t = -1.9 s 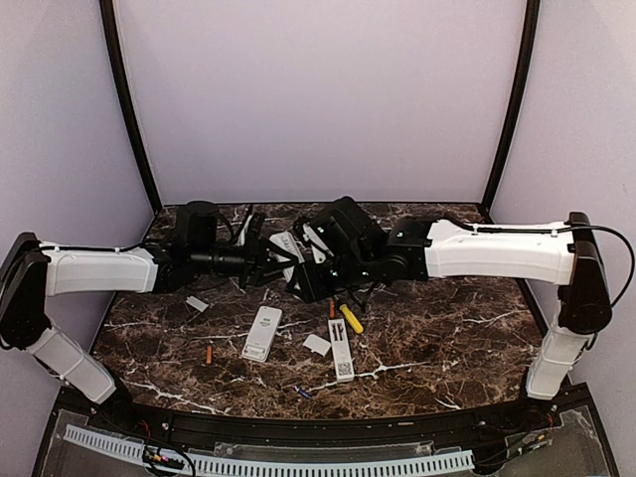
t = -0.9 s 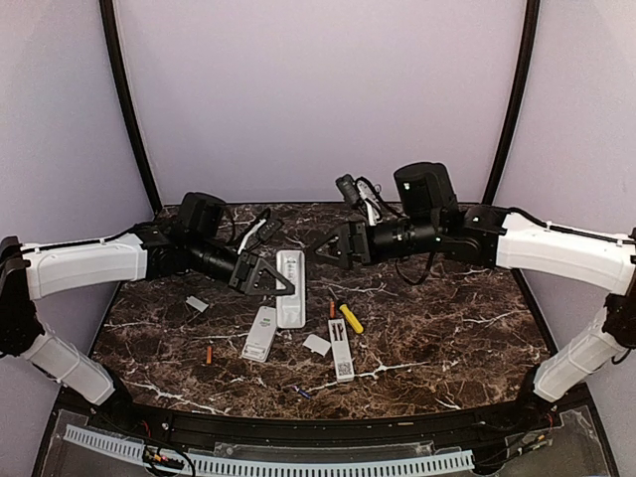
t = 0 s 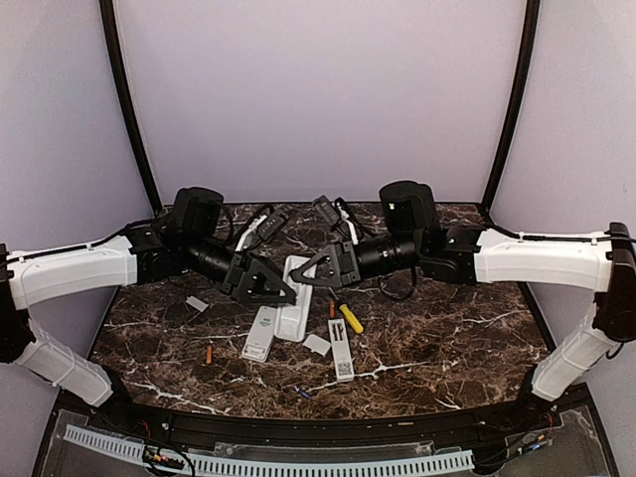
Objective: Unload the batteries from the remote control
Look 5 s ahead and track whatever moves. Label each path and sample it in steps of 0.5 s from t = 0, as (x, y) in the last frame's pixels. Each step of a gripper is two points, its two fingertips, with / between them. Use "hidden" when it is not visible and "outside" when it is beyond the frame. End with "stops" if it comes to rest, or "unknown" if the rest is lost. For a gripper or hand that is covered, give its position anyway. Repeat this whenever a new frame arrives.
long white remote control: (295, 299) (298, 243) (301, 211) (304, 207) (309, 213) (290, 238) (279, 259) (272, 280) (266, 295) (265, 296) (267, 303)
narrow white battery cover: (299, 273) (308, 221) (316, 192) (319, 189) (326, 198) (307, 229) (297, 254) (289, 278) (283, 296) (281, 297) (284, 305)
robot's left gripper: (297, 293)/(293, 298) (286, 259)/(287, 258) (280, 232)/(273, 229) (282, 228)/(278, 225) (288, 232)/(285, 229) (272, 247)/(272, 242) (247, 276)/(250, 274) (246, 294)/(249, 292) (245, 296)/(248, 295) (244, 297)/(247, 296) (249, 301)/(251, 300)
robot's right gripper: (295, 277)/(298, 277) (310, 213)/(312, 213) (316, 191)/(318, 192) (319, 187)/(321, 188) (326, 195)/(329, 198) (329, 228)/(347, 236) (358, 281)/(384, 285) (353, 321)/(371, 319) (350, 328)/(363, 324) (356, 324)/(358, 323) (365, 306)/(368, 304)

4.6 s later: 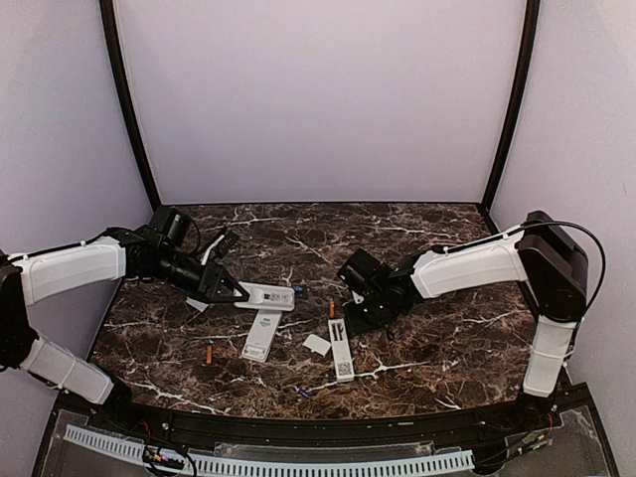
long white remote control: (264, 296) (268, 304) (270, 309) (271, 314) (274, 318) (274, 319) (273, 320) (268, 318) (263, 315) (265, 303) (267, 292)
yellow-handled screwdriver: (348, 314) (345, 320) (340, 328) (335, 332) (334, 334) (333, 336) (331, 336) (328, 332) (326, 328) (323, 322) (320, 317)
narrow white battery cover: (281, 297) (285, 306) (287, 312) (288, 317) (291, 321) (291, 323) (292, 330) (297, 351) (301, 369) stops
red battery: hidden hidden hidden hidden hidden hidden hidden hidden (274, 315) (276, 302) (278, 290)
robot's left gripper: (244, 298)/(247, 297) (249, 304)/(251, 302) (248, 307)/(251, 306) (250, 312)/(253, 310) (253, 317)/(256, 315) (254, 317)/(256, 316) (254, 319)/(256, 317) (251, 319)/(255, 318) (246, 312)/(250, 312) (246, 292)/(248, 293) (246, 293)/(248, 293)
robot's right gripper: (355, 324)/(359, 323) (364, 311)/(367, 309) (357, 351)/(360, 347) (361, 347)/(363, 343) (358, 345)/(360, 341) (358, 347)/(360, 343) (356, 351)/(358, 346) (354, 346)/(356, 342) (348, 341)/(351, 337) (347, 341)/(350, 338) (336, 332)/(339, 329)

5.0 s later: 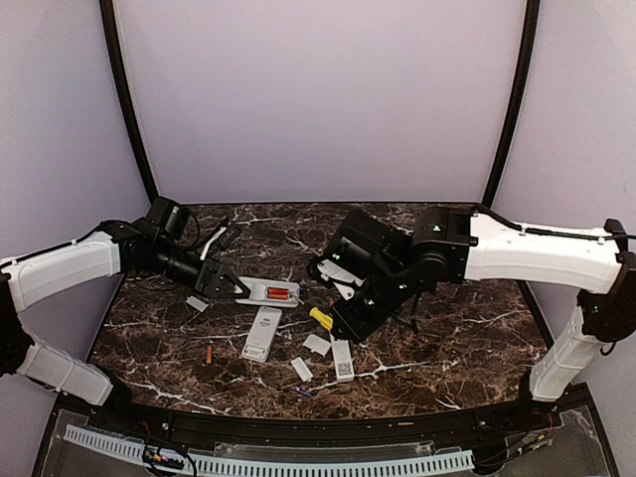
long white remote control: (267, 292) (268, 292) (268, 292) (268, 291) (267, 291) (266, 301) (272, 310) (273, 321) (272, 322) (271, 323) (269, 315)
yellow-handled screwdriver: (320, 317) (314, 318) (313, 318) (309, 317) (305, 312) (311, 306) (322, 334) (323, 338) (320, 336) (318, 335) (325, 329)
red battery: (278, 290) (279, 290) (279, 290) (279, 289) (277, 289) (277, 299) (283, 308) (285, 320) (283, 322) (282, 324) (284, 331)
robot's left gripper: (246, 293)/(248, 293) (246, 293)/(248, 293) (247, 293)/(249, 294) (248, 297)/(251, 298) (249, 296)/(252, 297) (244, 300)/(248, 301) (254, 315)/(257, 316) (256, 320)/(260, 321) (255, 322)/(259, 322) (254, 326)/(259, 326) (251, 312)/(256, 319)
robot's right gripper: (336, 333)/(340, 330) (327, 335)/(330, 332) (328, 333)/(332, 330) (322, 336)/(325, 334) (316, 328)/(320, 327) (318, 312)/(322, 310) (342, 363)/(345, 360) (350, 353)/(353, 350) (348, 349)/(350, 345) (345, 351)/(347, 346) (356, 334)/(359, 330)

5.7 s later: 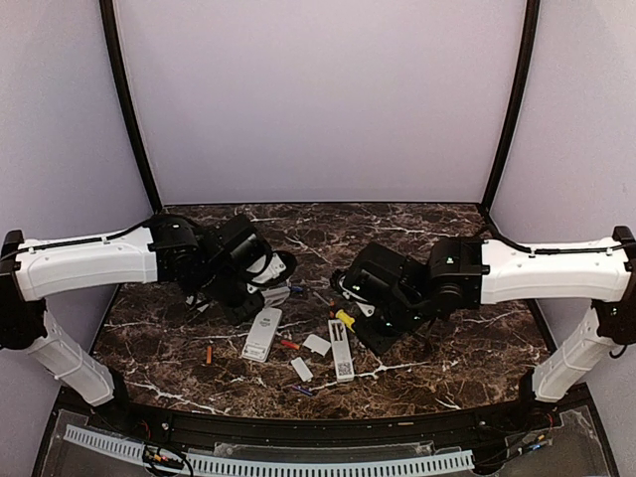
long white remote control: (267, 295) (270, 307) (275, 323) (277, 329) (277, 330) (275, 327) (273, 321) (276, 314) (277, 313) (270, 346) (263, 374)
yellow-handled screwdriver: (344, 317) (333, 336) (322, 354) (319, 360) (320, 358) (316, 356) (311, 351) (323, 336) (342, 325) (345, 313) (345, 303)
robot's left gripper: (253, 300)/(258, 308) (256, 327)/(260, 331) (258, 331)/(261, 334) (259, 329)/(263, 333) (259, 330)/(262, 333) (257, 331)/(260, 334) (255, 323)/(260, 326) (256, 313)/(260, 316) (257, 318)/(261, 320) (242, 368)/(246, 366) (236, 380)/(252, 370)
robot's right gripper: (361, 334)/(364, 331) (346, 357)/(349, 353) (336, 373)/(339, 370) (338, 370)/(341, 368) (336, 370)/(340, 368) (329, 369)/(333, 368) (321, 364)/(325, 363) (331, 340)/(334, 339) (356, 339)/(359, 337) (365, 318)/(368, 317) (356, 319)/(359, 317)

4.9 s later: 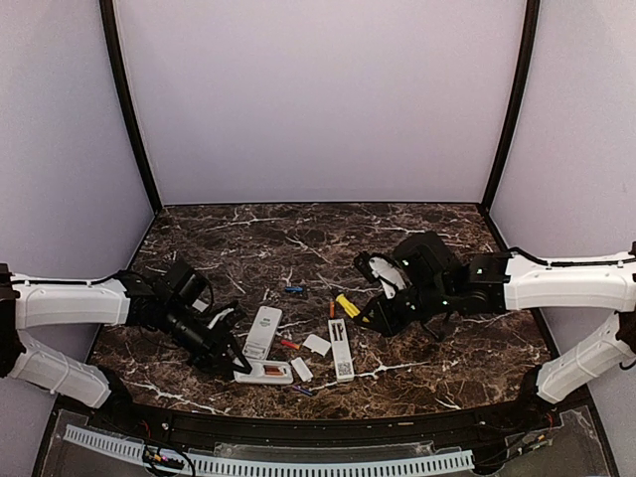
yellow-handled screwdriver: (347, 305) (339, 298) (316, 301) (302, 302) (300, 301) (301, 286) (296, 255) (297, 254) (298, 255) (337, 271) (336, 286)
robot's left gripper: (242, 376)/(250, 370) (216, 356)/(245, 348) (250, 296)/(271, 281) (273, 282)/(278, 274) (276, 280)/(277, 279) (268, 258)/(268, 257) (261, 240)/(261, 239) (259, 237)/(259, 237) (259, 252)/(257, 243) (234, 365)/(253, 350) (234, 398)/(258, 381)
robot's right gripper: (358, 320)/(361, 318) (350, 316)/(352, 314) (325, 319)/(328, 316) (314, 316)/(316, 313) (313, 316)/(316, 313) (318, 289)/(349, 276) (309, 244)/(323, 252) (294, 253)/(301, 257) (298, 254)/(300, 255) (341, 277)/(344, 277) (335, 287)/(338, 285)

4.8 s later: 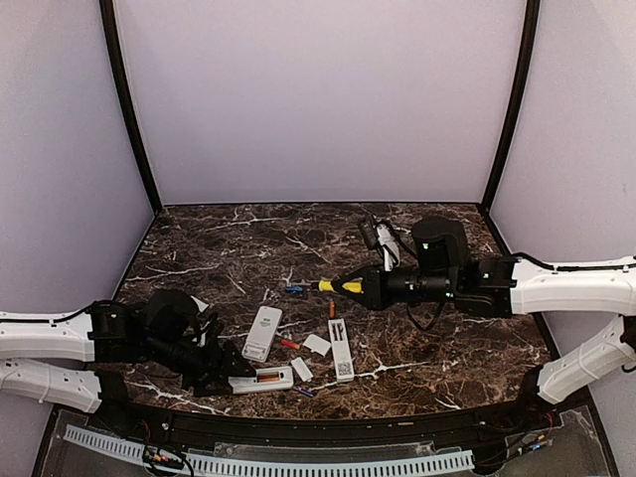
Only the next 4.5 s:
yellow-handled screwdriver: (336, 286) (335, 286) (338, 289) (328, 352) (309, 359) (307, 364) (308, 367) (308, 360) (309, 352) (305, 358)
robot's left gripper: (232, 390)/(255, 373) (239, 398)/(264, 380) (239, 382)/(264, 363) (238, 369)/(260, 357) (238, 370)/(256, 361) (246, 369)/(259, 363) (249, 370)/(260, 366) (252, 370)/(260, 366) stops
robot's right gripper: (335, 285)/(338, 284) (334, 285)/(337, 284) (337, 289)/(340, 288) (326, 353)/(329, 352) (307, 360)/(310, 359) (306, 365)/(309, 364) (308, 366)/(311, 366) (308, 365)/(310, 366) (311, 361)/(313, 362) (301, 359)/(305, 359)

